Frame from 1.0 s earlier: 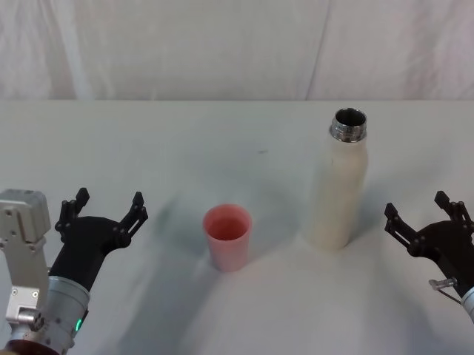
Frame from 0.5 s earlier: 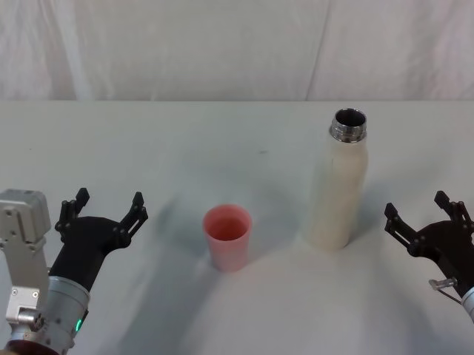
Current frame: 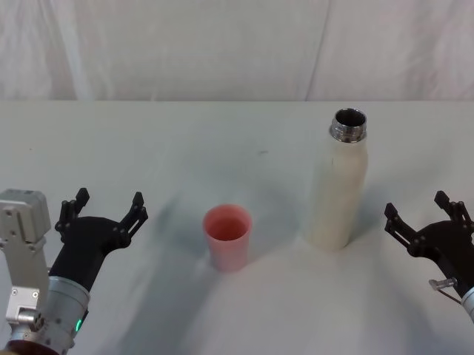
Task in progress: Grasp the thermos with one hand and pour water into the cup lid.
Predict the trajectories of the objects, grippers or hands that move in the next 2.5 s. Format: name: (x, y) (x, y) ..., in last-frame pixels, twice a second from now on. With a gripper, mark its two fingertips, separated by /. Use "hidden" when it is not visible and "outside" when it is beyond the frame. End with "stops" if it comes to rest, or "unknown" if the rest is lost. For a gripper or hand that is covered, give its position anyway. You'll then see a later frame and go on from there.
robot's right gripper: (388, 203)/(436, 192) (383, 205)/(431, 193) (364, 216)/(410, 202) (352, 223)/(399, 208) stops

